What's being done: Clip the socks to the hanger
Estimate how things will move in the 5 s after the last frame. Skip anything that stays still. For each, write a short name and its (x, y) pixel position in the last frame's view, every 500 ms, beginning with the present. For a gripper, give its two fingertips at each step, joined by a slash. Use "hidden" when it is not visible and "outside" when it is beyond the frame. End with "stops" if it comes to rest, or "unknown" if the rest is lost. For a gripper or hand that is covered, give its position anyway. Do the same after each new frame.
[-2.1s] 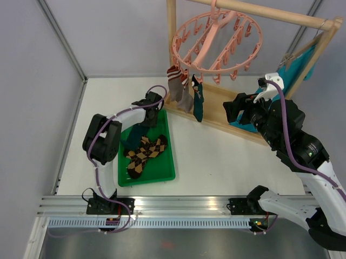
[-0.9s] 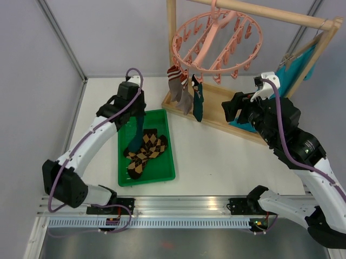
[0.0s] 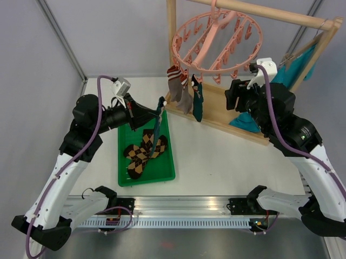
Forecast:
dark teal sock: (157, 126) (174, 129) (182, 132) (186, 133) (187, 133) (189, 132) (198, 125) (201, 120) (205, 113) (205, 110) (205, 111)
robot's left gripper: (158, 112)/(158, 112) (174, 117)/(174, 117) (187, 120)/(187, 120) (188, 120)/(188, 120) (188, 121)/(188, 121) (191, 119)/(191, 119) (201, 112)/(201, 112) (206, 106)/(206, 106) (209, 99)/(209, 99) stops
robot's right gripper: (227, 91)/(244, 88) (215, 91)/(231, 85) (212, 85)/(228, 78) (211, 81)/(227, 74) (212, 79)/(223, 74) (214, 77)/(219, 75) (212, 77)/(217, 76) (212, 80)/(217, 79) stops

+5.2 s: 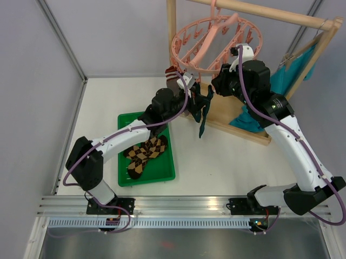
dark teal sock: (205, 111) (206, 111) (207, 111) (208, 109) (209, 109) (211, 110) (212, 111) (212, 110) (212, 111) (211, 112) (212, 104)
robot's left gripper: (210, 99)/(210, 99) (210, 103)/(210, 103) (212, 103)/(212, 103) (214, 99)/(214, 99) (214, 101)/(214, 101) (217, 101)/(217, 101) (217, 101)/(217, 101) (218, 100)/(218, 100) (217, 98)/(217, 98) (217, 95)/(217, 95) (212, 93)/(214, 95)
robot's right gripper: (214, 81)/(218, 80) (215, 81)/(219, 80) (212, 82)/(217, 81) (213, 82)/(217, 81) (213, 81)/(218, 81) (213, 81)/(218, 81) (213, 81)/(218, 81) (213, 81)/(218, 81) (214, 82)/(219, 81) (215, 82)/(219, 81) (211, 84)/(226, 83)

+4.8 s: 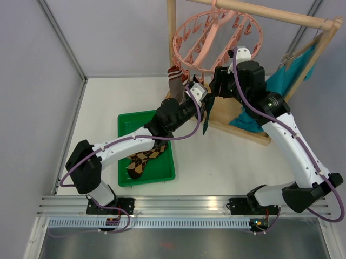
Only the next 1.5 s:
dark teal sock: (209, 108) (215, 100) (215, 105) (214, 100)
robot's left gripper: (214, 94)/(214, 94) (203, 92)/(213, 100) (157, 100)/(171, 105) (139, 117)/(155, 123)
robot's right gripper: (211, 84)/(225, 83) (215, 84)/(232, 82) (217, 100)/(238, 98) (215, 110)/(234, 107)

